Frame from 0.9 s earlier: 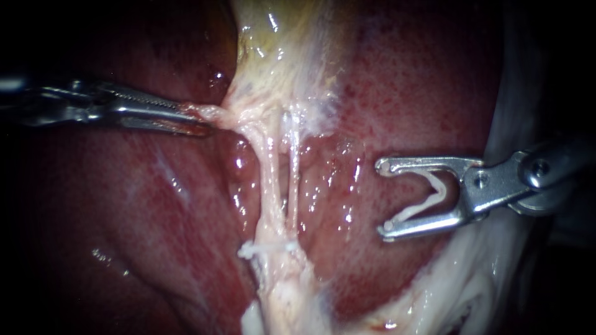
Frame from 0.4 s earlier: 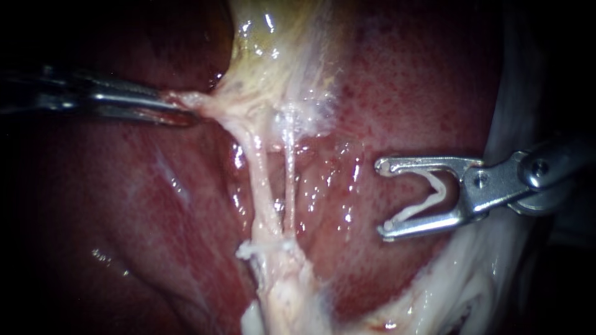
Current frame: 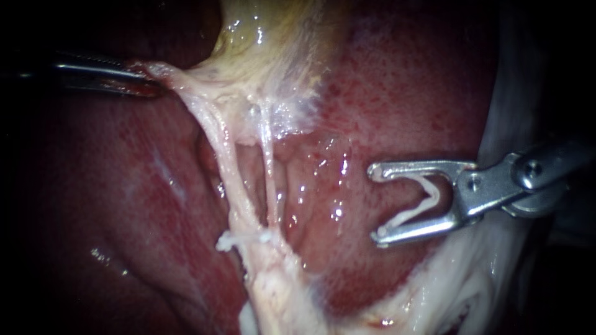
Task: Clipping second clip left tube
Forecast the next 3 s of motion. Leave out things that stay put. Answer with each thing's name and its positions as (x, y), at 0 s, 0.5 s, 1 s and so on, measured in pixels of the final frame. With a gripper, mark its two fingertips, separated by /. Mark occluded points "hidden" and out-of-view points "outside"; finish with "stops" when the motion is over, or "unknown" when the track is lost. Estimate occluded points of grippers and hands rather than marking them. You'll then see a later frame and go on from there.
white surgical clip: (407, 202) (334, 220) (283, 223) (281, 219) (257, 217) (237, 240) (234, 248)
right gripper: (371, 171)/(374, 239) (299, 195)/(298, 251) (258, 204)/(248, 254) (256, 202)/(247, 246) (237, 199)/(222, 244) (207, 224)/(202, 267) (202, 234)/(197, 274)

